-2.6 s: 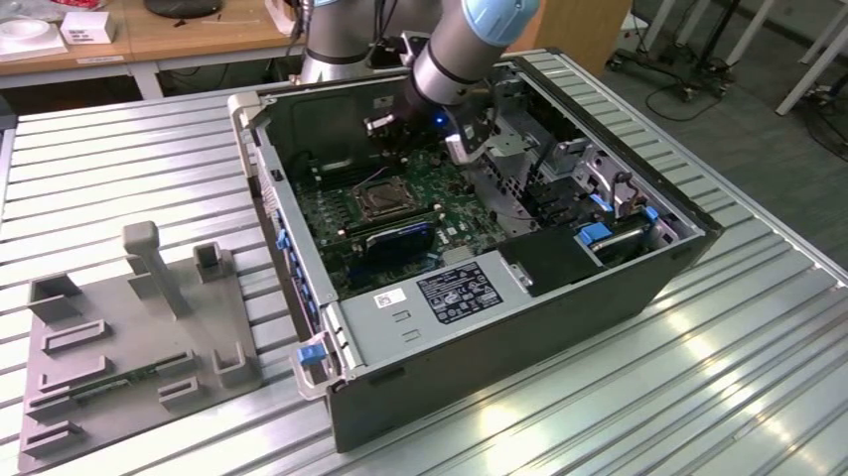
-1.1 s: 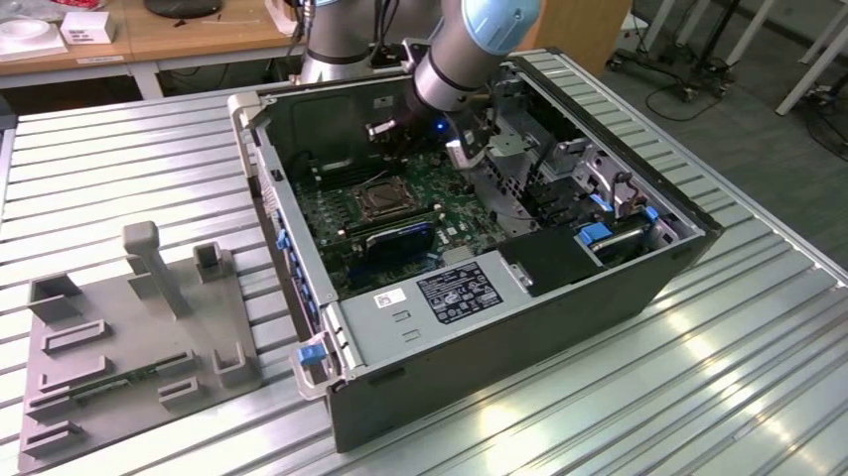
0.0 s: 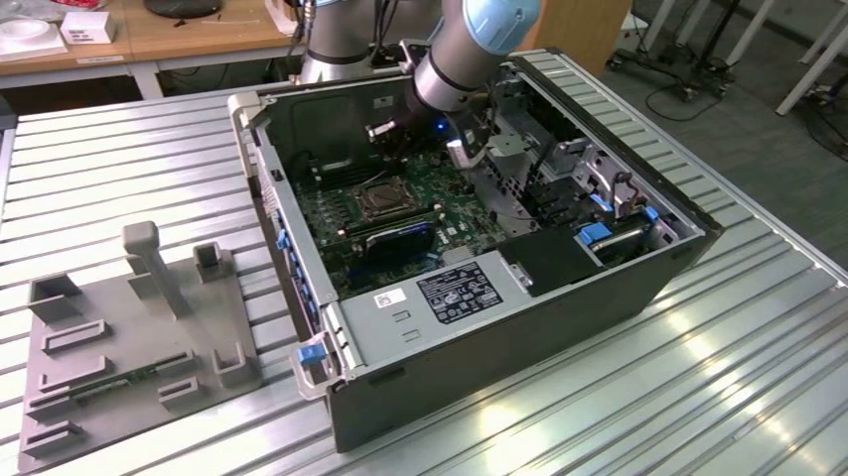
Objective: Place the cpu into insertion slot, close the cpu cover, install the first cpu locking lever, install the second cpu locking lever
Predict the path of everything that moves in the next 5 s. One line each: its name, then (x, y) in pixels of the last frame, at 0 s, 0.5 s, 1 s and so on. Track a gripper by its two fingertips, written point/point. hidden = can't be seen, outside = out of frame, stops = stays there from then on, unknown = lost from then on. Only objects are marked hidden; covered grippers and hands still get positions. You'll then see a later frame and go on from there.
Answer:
gripper: (387, 167)/(387, 167) (387, 167)/(386, 167) (386, 166)/(386, 166) (386, 165)/(386, 166) (387, 165)/(387, 165) (388, 165)/(388, 165) (388, 164)/(388, 164) (388, 160)/(387, 161) (387, 157)/(387, 157) (386, 153)/(386, 153) (386, 149)/(386, 149)

